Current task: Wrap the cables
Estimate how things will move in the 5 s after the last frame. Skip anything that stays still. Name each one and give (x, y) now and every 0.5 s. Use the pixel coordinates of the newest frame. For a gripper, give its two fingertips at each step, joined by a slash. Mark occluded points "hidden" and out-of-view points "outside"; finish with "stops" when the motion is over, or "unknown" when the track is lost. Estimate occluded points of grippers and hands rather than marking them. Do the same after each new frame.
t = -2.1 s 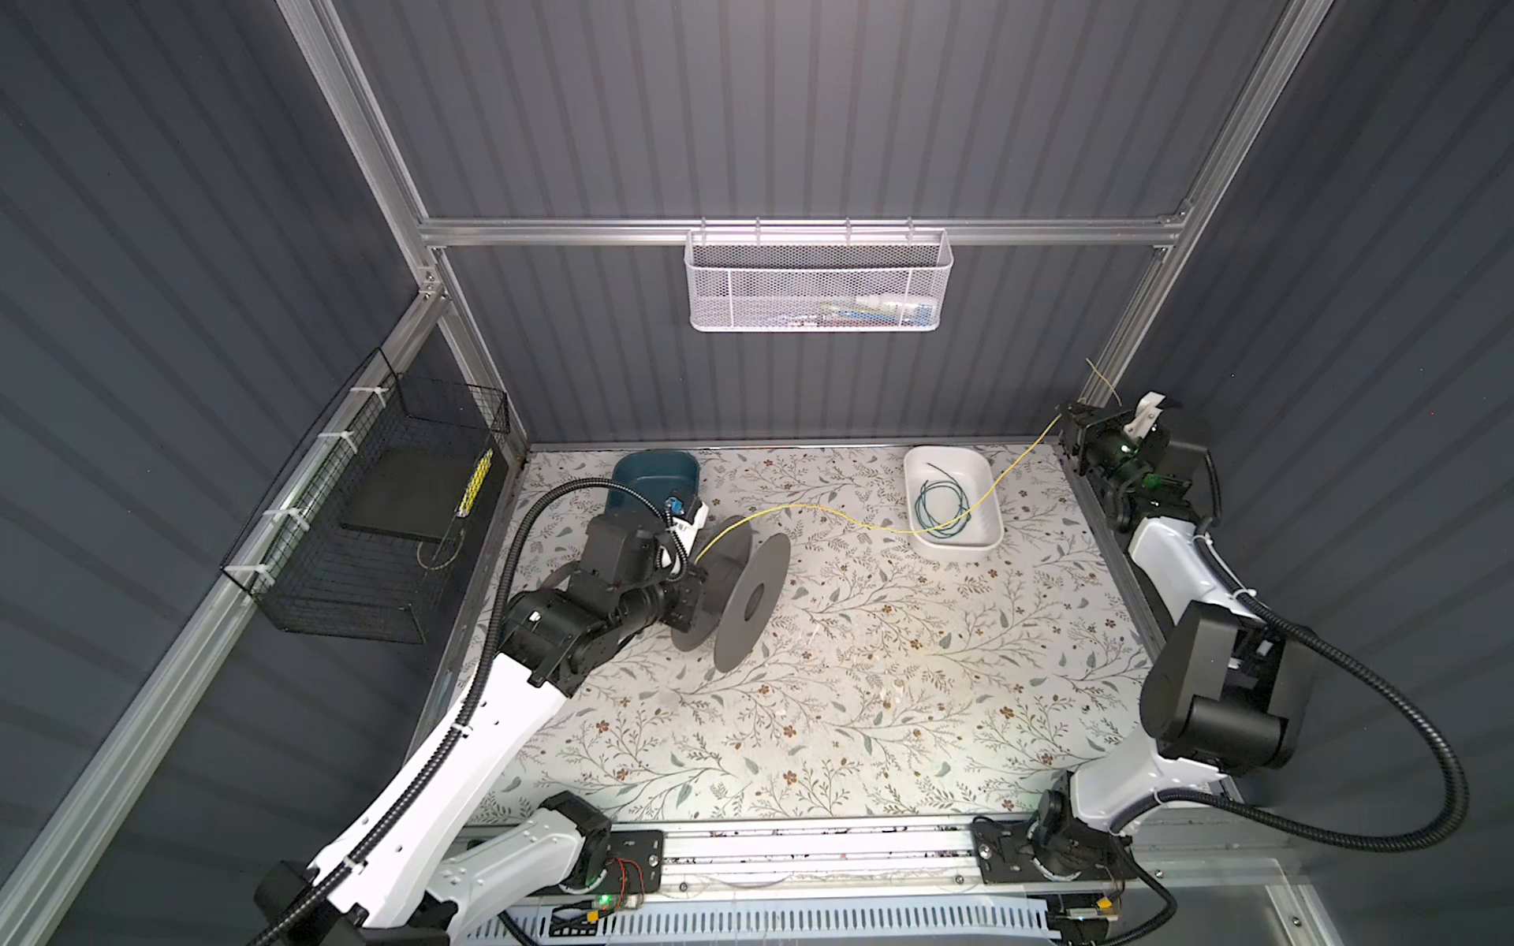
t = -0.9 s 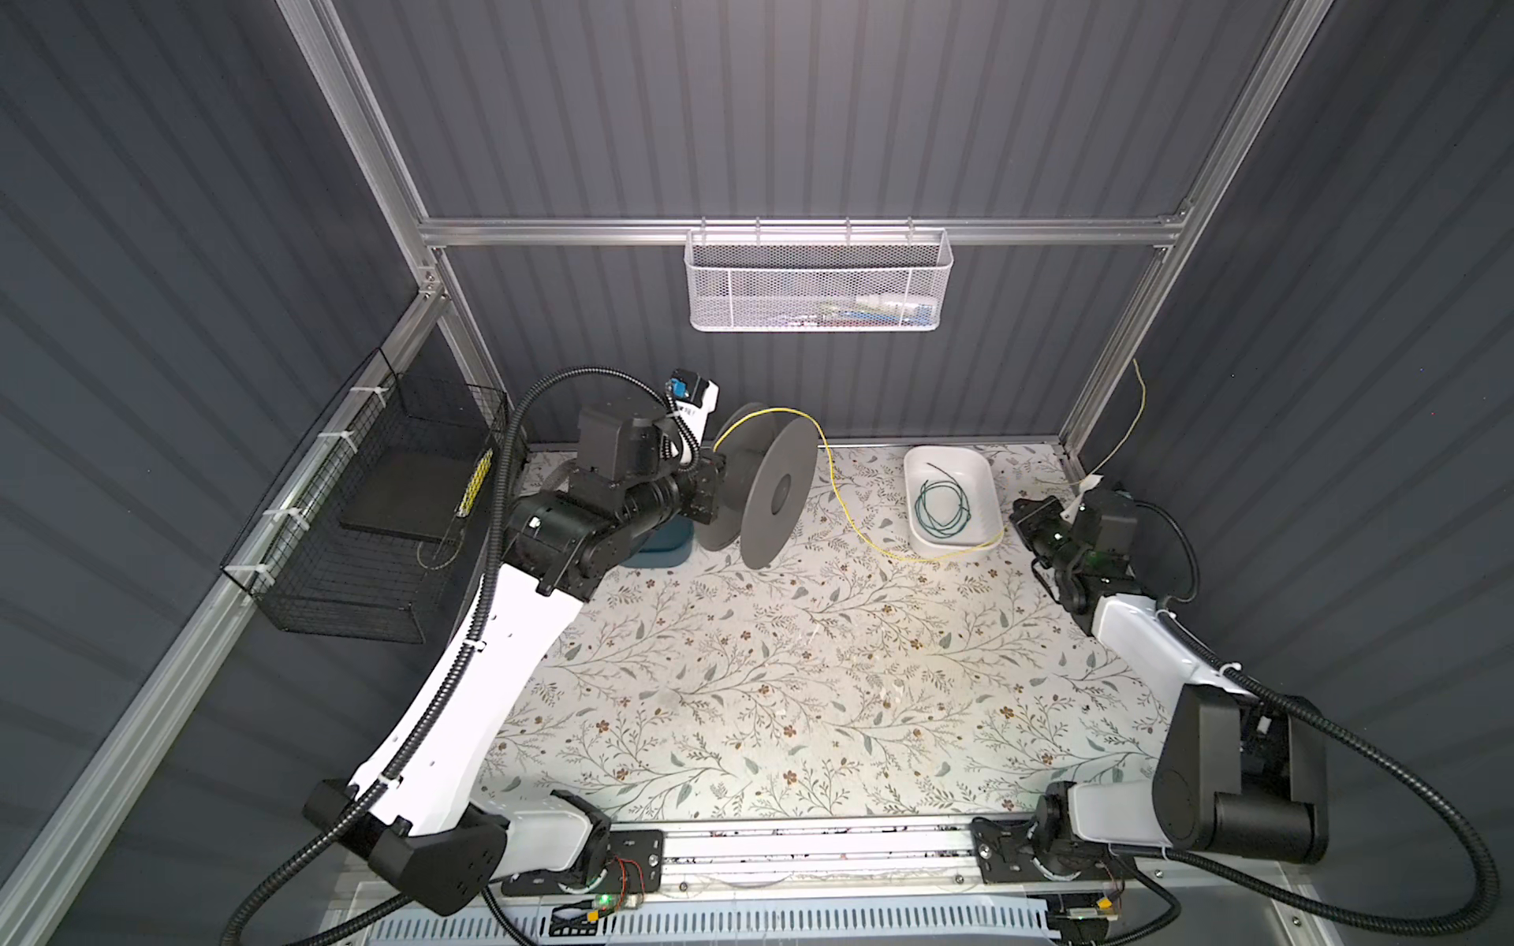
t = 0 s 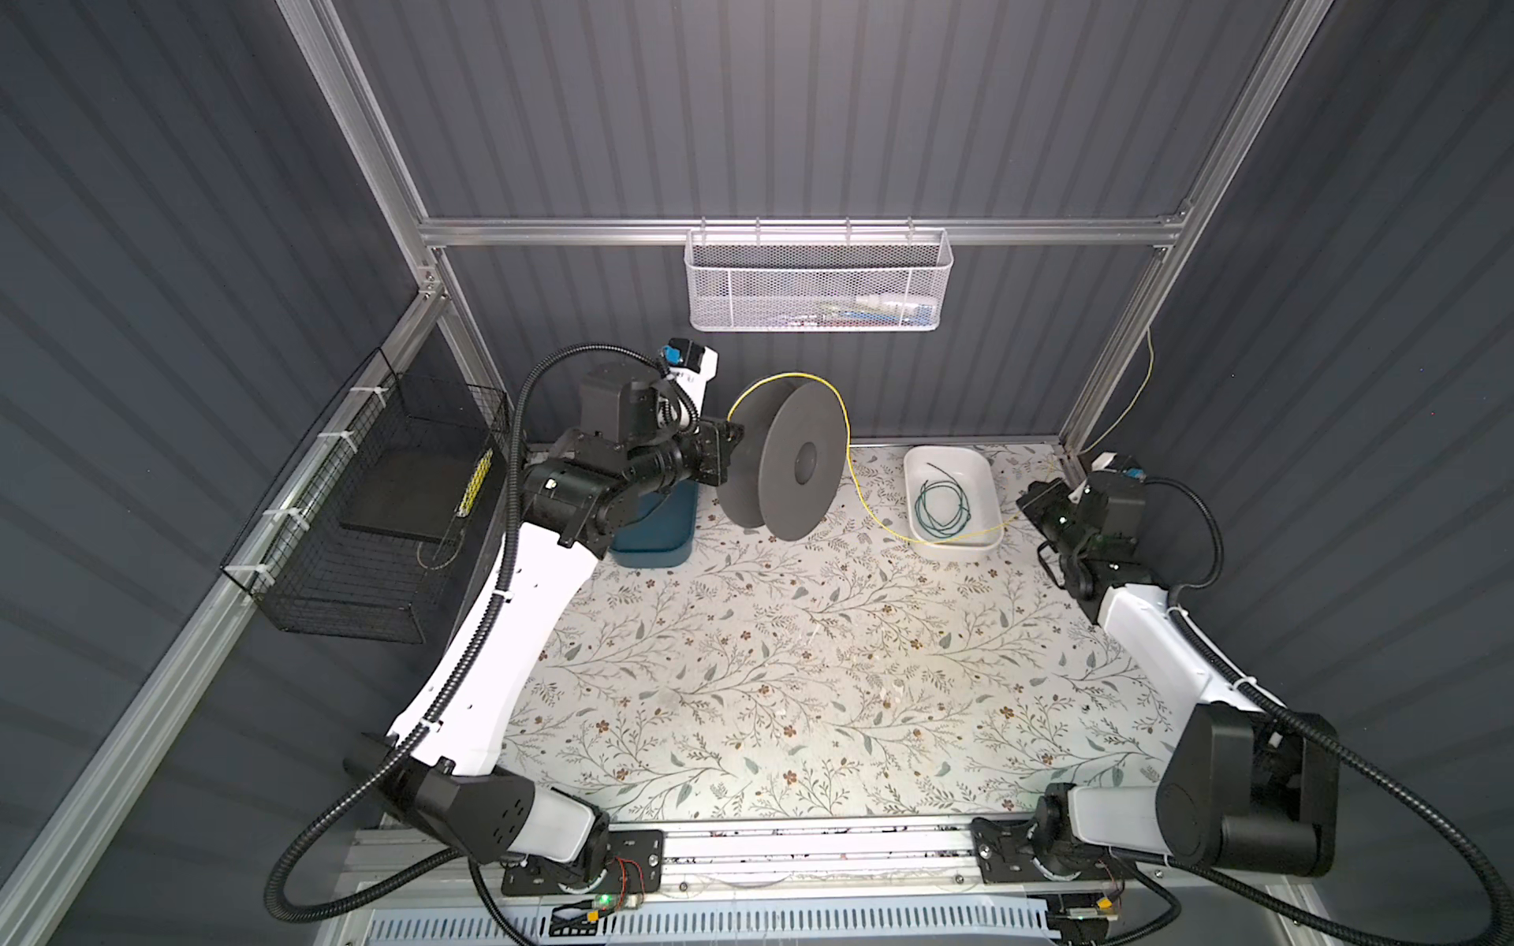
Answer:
gray spool: (783, 456) (765, 473) (758, 460) (726, 437) (764, 499) (791, 564) (803, 581) (815, 581) (818, 560) (814, 580) (800, 622)
yellow cable: (904, 525) (920, 546) (914, 577) (951, 542) (1024, 402) (1045, 331) (1032, 322) (1012, 341) (995, 387) (987, 398) (980, 422)
robot's left gripper: (737, 430)/(741, 431) (718, 487)/(722, 488) (713, 437)/(717, 438) (686, 411)/(690, 410) (742, 458)/(746, 458) (779, 519)/(782, 520) (793, 536)/(796, 538) (805, 564)/(808, 566) (769, 584)/(772, 586) (776, 598)/(779, 601) (750, 637)/(752, 639)
robot's right gripper: (1034, 481)/(1034, 482) (1036, 467)/(1036, 468) (989, 532)/(989, 532) (945, 541)/(946, 541) (924, 467)/(924, 467) (948, 391)/(948, 391) (982, 361)/(983, 361) (985, 357)/(985, 357) (997, 374)/(997, 374) (987, 375)/(987, 377) (1040, 345)/(1040, 345)

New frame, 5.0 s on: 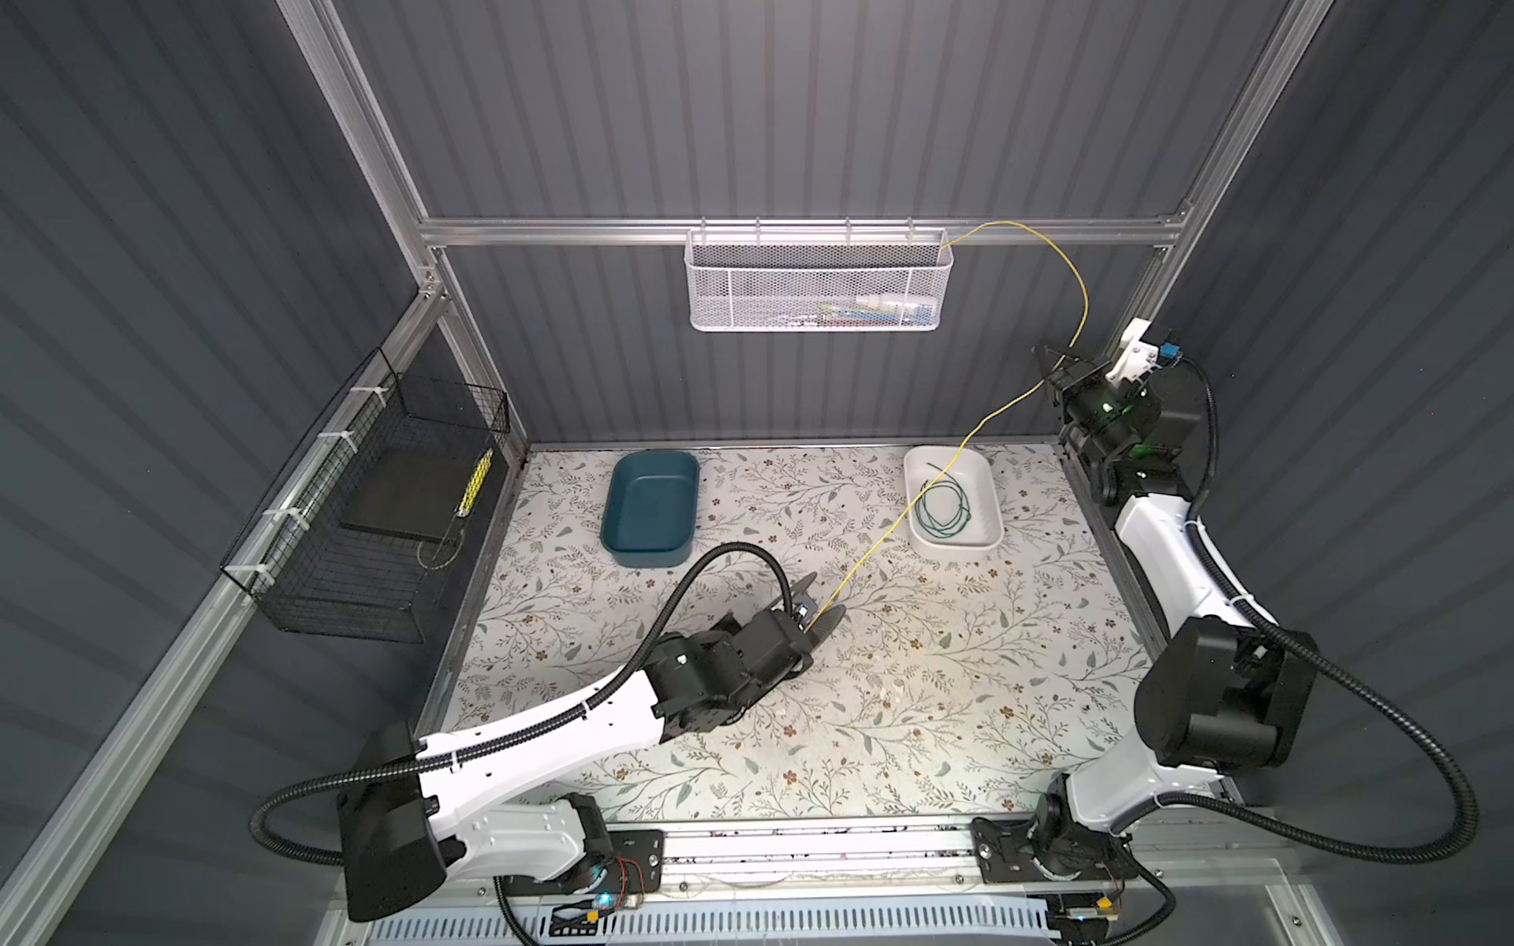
gray spool: (800, 624) (825, 570) (851, 516) (872, 416) (872, 373) (856, 455) (839, 519) (841, 544) (849, 570) (839, 583) (831, 583)
yellow cable: (979, 423) (956, 447) (932, 471) (921, 464) (922, 505) (950, 488) (956, 466) (947, 480) (942, 492) (959, 477) (970, 469)
robot's left gripper: (748, 637)/(751, 639) (741, 633)/(744, 635) (775, 567)/(778, 570) (818, 433)/(821, 436) (825, 374)/(828, 375) (833, 459)/(836, 460) (802, 537)/(805, 538) (815, 580)/(817, 582) (810, 595)/(813, 597) (793, 613)/(796, 615) (790, 614)/(792, 616)
robot's right gripper: (1041, 345)/(1041, 345) (1087, 349)/(1087, 349) (1071, 442)/(1071, 442) (1009, 494)/(1009, 494) (943, 520)/(943, 520) (940, 470)/(940, 470) (950, 410)/(950, 410) (975, 420)/(975, 420) (974, 424)/(974, 425) (1009, 408)/(1009, 409) (1013, 401)/(1013, 402)

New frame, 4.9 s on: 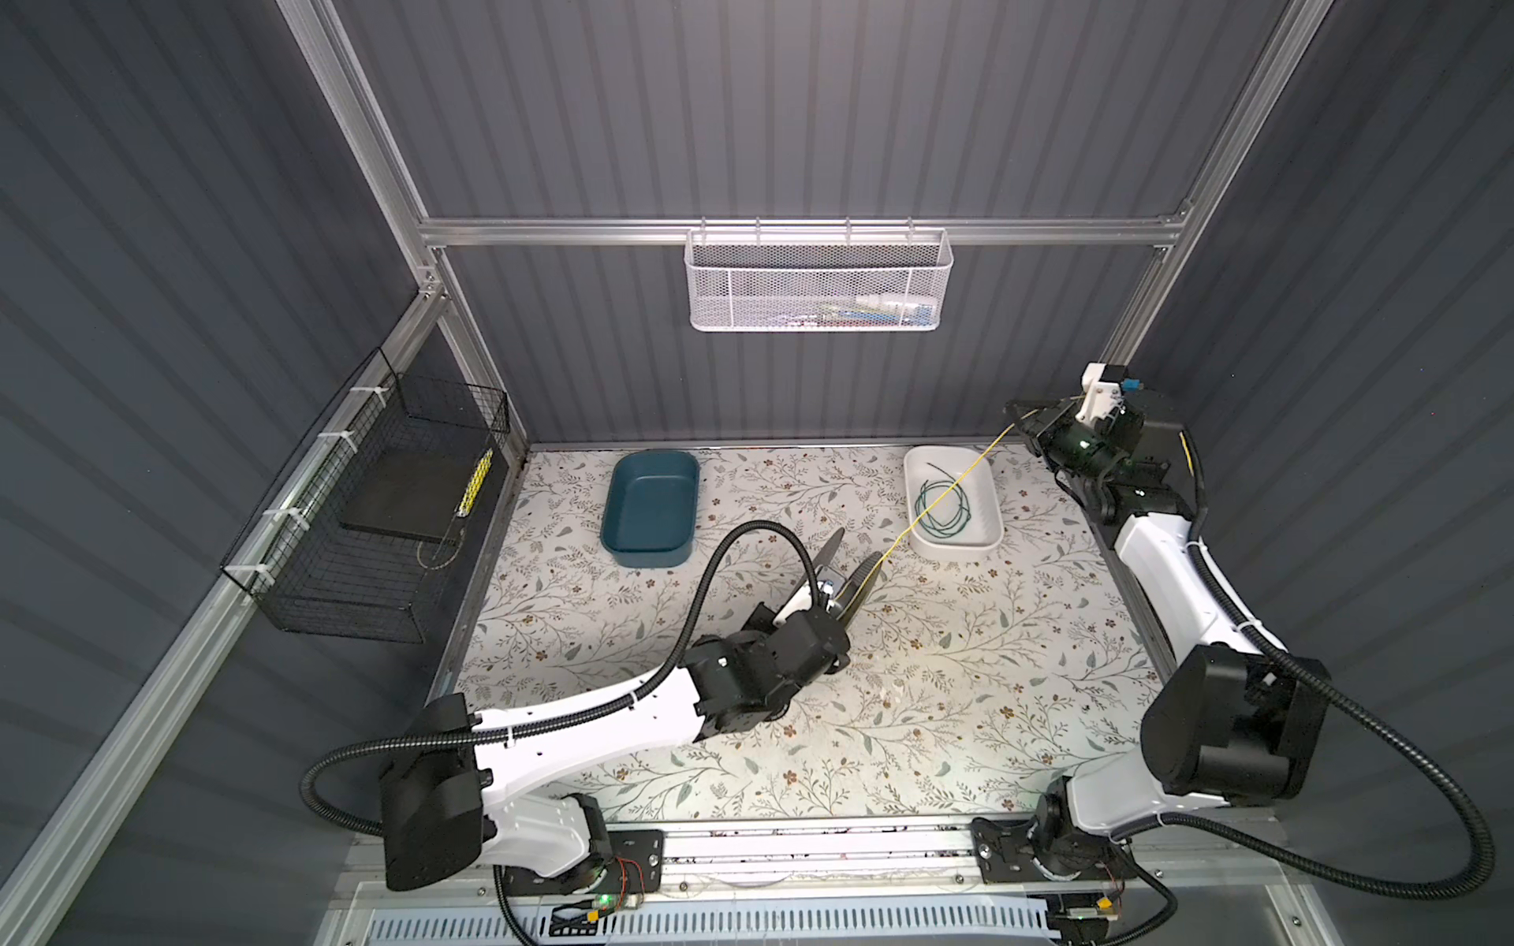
gray spool: (830, 587) (835, 563) (840, 540) (841, 488) (831, 443) (825, 477) (825, 530) (813, 559) (808, 575) stops
yellow cable: (972, 466) (957, 489) (942, 513) (916, 504) (883, 490) (878, 489) (883, 479) (873, 495) (871, 504) stops
robot's left gripper: (789, 612)/(792, 614) (804, 624)/(807, 626) (797, 608)/(800, 611) (805, 486)/(808, 487) (794, 446)/(797, 445) (795, 477)/(798, 477) (805, 539)/(808, 540) (789, 572)/(792, 573) stops
robot's right gripper: (1014, 402)/(1014, 402) (1014, 398)/(1014, 398) (1002, 466)/(1002, 466) (965, 510)/(965, 510) (908, 520)/(908, 520) (873, 498)/(874, 498) (870, 472)/(871, 472) (879, 464)/(881, 464) (905, 455)/(908, 457) (943, 431)/(945, 433) (945, 423)/(945, 423)

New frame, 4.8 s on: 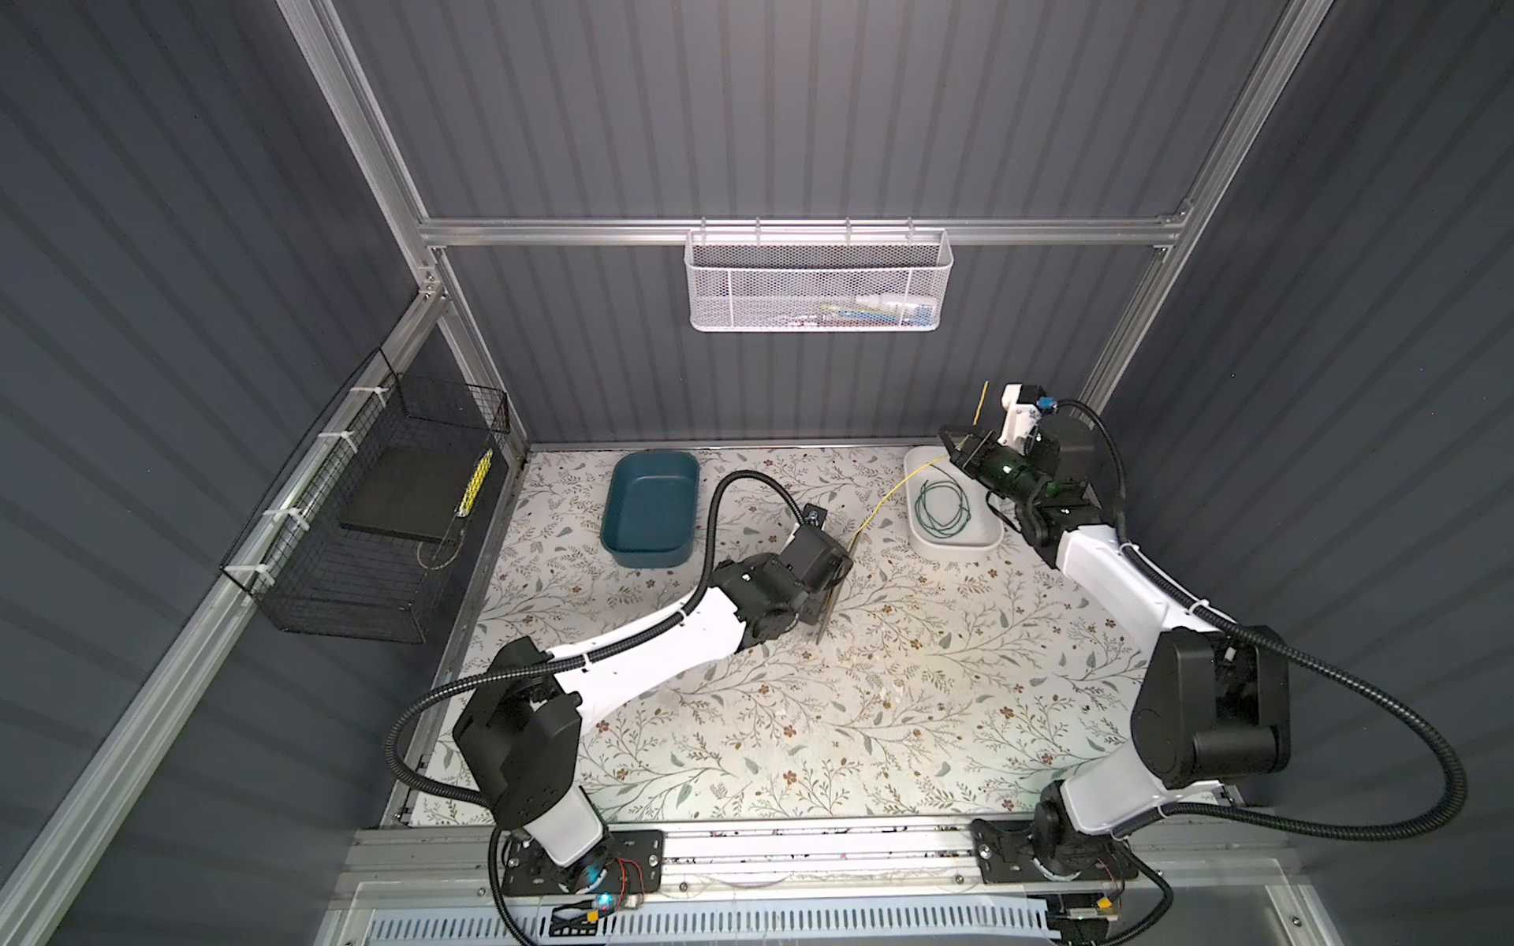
gray spool: (814, 575) (821, 584) (833, 582) (833, 553) (847, 482) (839, 486) (824, 497) (813, 548) (828, 578) (828, 613) (818, 615)
yellow cable: (880, 504) (882, 513) (859, 546) (847, 537) (861, 492) (845, 498) (827, 505) (816, 550) (829, 581) (833, 603) (821, 613)
robot's left gripper: (793, 577)/(796, 579) (794, 586)/(797, 587) (793, 592)/(796, 593) (788, 547)/(791, 548) (797, 480)/(800, 480) (794, 452)/(797, 451) (790, 468)/(793, 467) (787, 504)/(790, 504) (811, 538)/(814, 539) (816, 564)/(819, 564) (811, 567)/(814, 568)
robot's right gripper: (945, 428)/(945, 428) (939, 417)/(939, 417) (926, 435)/(926, 435) (929, 504)/(929, 504) (928, 527)/(928, 527) (858, 525)/(858, 525) (826, 506)/(826, 506) (806, 526)/(810, 524) (832, 537)/(832, 537) (850, 497)/(850, 497) (885, 483)/(902, 482)

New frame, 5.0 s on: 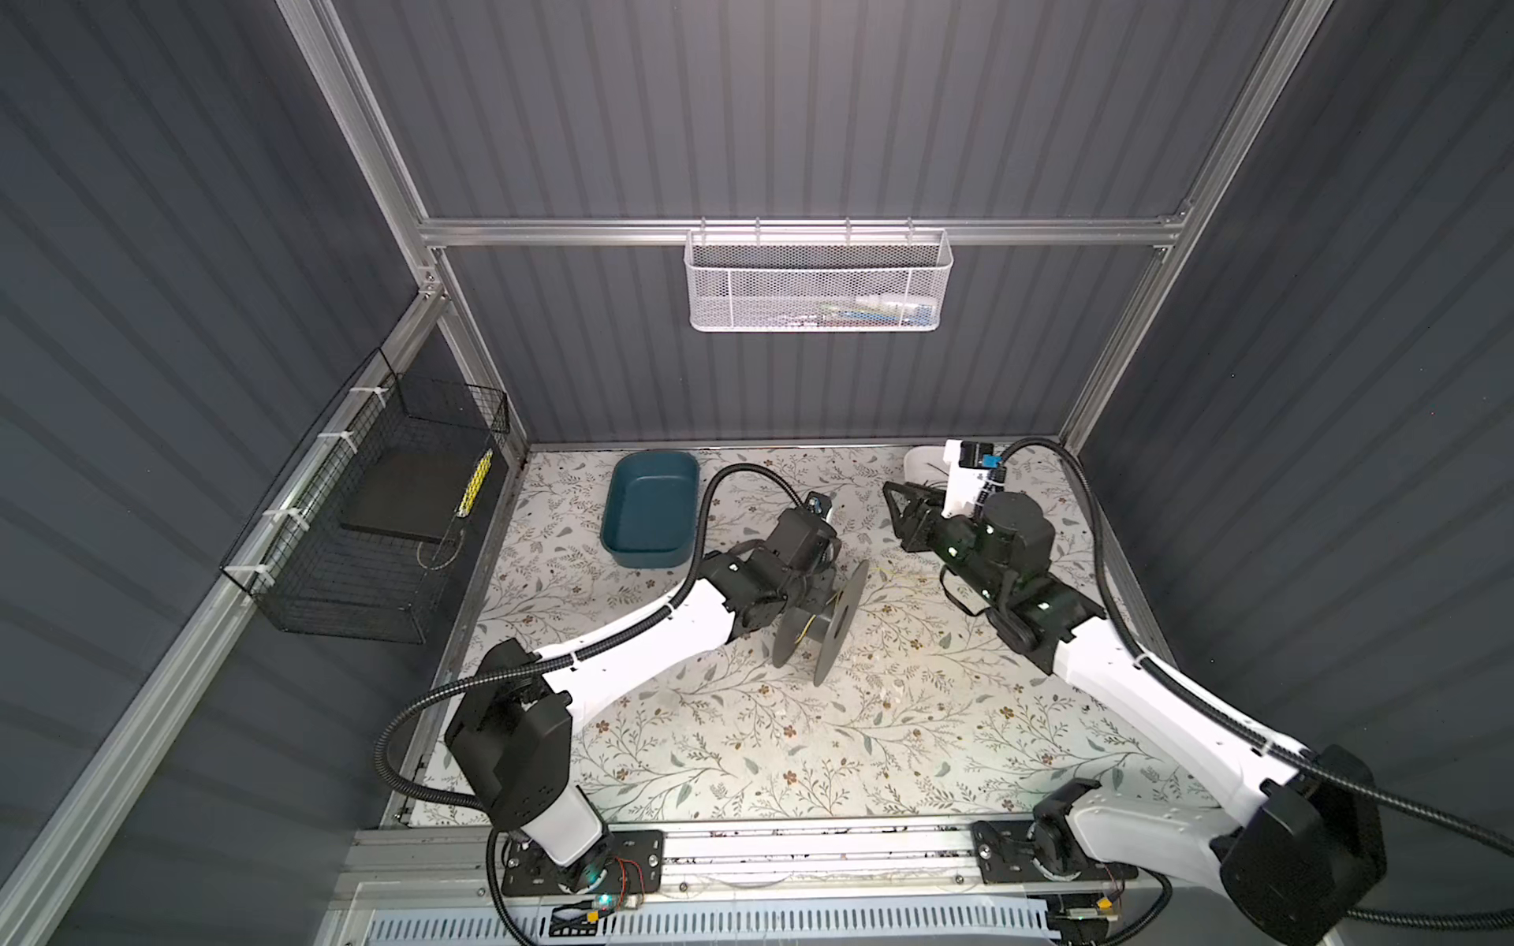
gray spool: (818, 615) (797, 584) (781, 604) (777, 606) (771, 593) (770, 550) (775, 494) (778, 492) (788, 517) (784, 528) (783, 546)
yellow cable: (821, 613) (800, 587) (786, 600) (781, 601) (781, 583) (778, 545) (778, 499) (782, 503) (791, 525) (789, 535) (788, 549)
robot's left gripper: (811, 567)/(814, 568) (795, 532)/(798, 533) (777, 551)/(780, 552) (773, 553)/(776, 555) (763, 543)/(766, 545) (747, 524)/(750, 525) (747, 446)/(750, 446) (740, 442)/(743, 442) (769, 472)/(772, 472) (763, 489)/(766, 491) (769, 501)/(771, 502)
robot's right gripper: (885, 483)/(902, 482) (889, 555)/(917, 549) (868, 584)/(889, 572) (872, 588)/(873, 587) (930, 528)/(931, 528) (916, 559)/(916, 559) (859, 606)/(859, 606) (826, 610)/(826, 610) (821, 579)/(821, 579) (824, 565)/(824, 565) (820, 545)/(820, 545)

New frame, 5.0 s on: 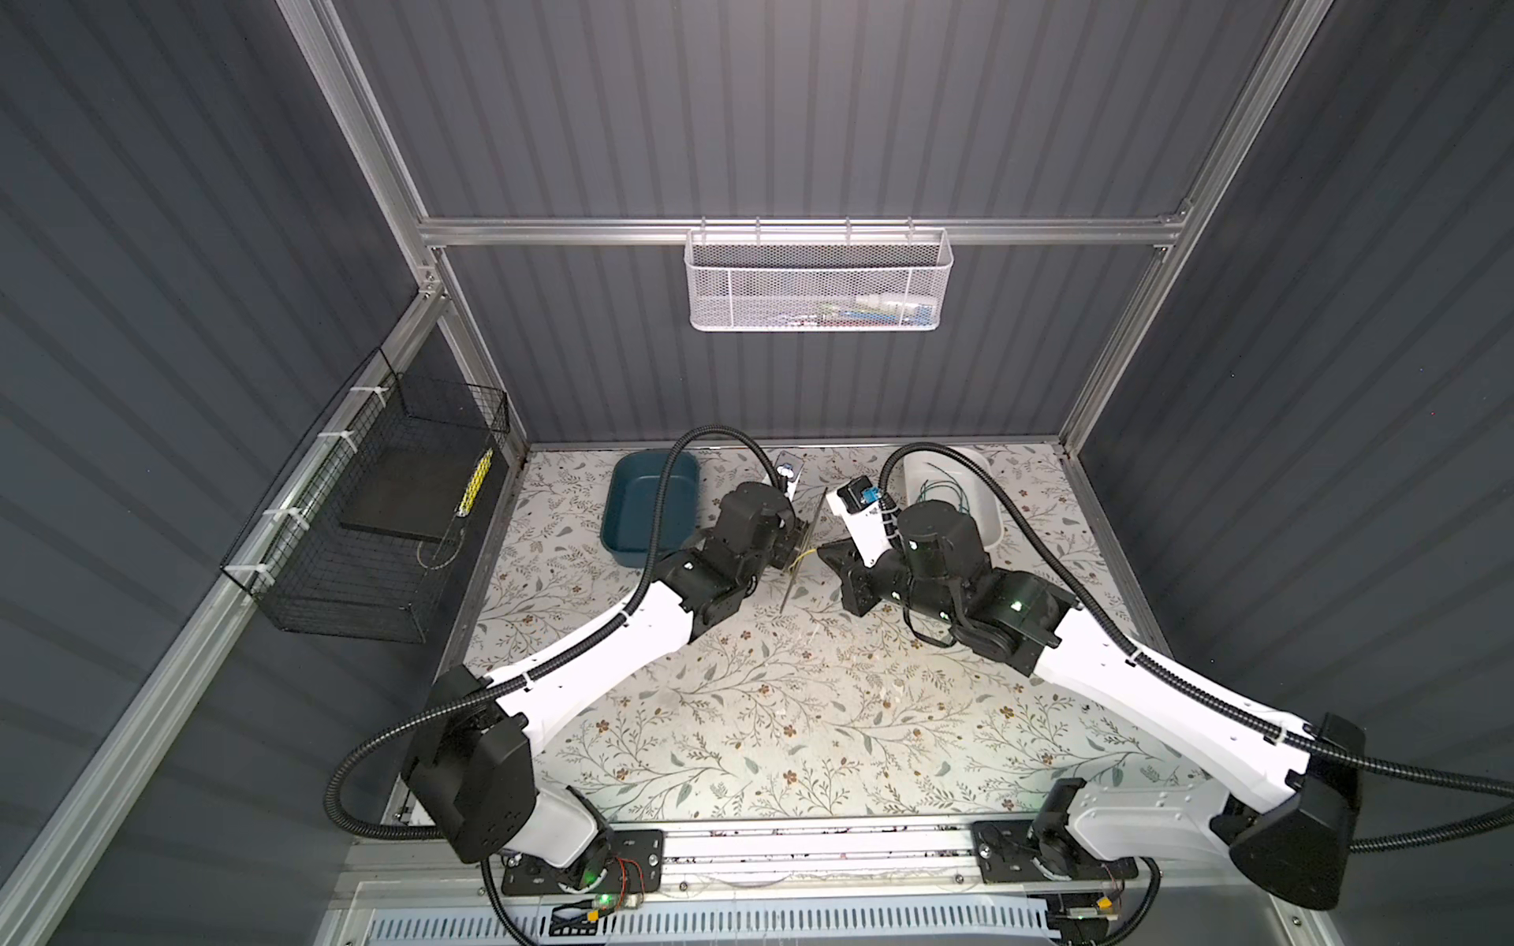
gray spool: (783, 546) (783, 563) (757, 603) (783, 615) (801, 625) stops
yellow cable: (788, 549) (785, 563) (752, 601) hidden hidden hidden hidden hidden hidden hidden hidden
robot's left gripper: (769, 501)/(771, 502) (777, 519)/(779, 521) (767, 562)/(769, 565) (818, 591)/(819, 593) (846, 623)/(846, 625) (847, 635)/(860, 663) (850, 626)/(872, 686) (827, 558)/(874, 620) (727, 533)/(777, 577) (613, 564)/(671, 578) (597, 588)/(653, 591)
robot's right gripper: (820, 545)/(820, 545) (833, 524)/(833, 524) (857, 465)/(857, 465) (888, 506)/(888, 506) (931, 538)/(938, 538) (934, 544)/(956, 544) (944, 539)/(988, 541) (938, 530)/(988, 529) (917, 536)/(970, 524) (914, 545)/(968, 530) (919, 548)/(976, 533)

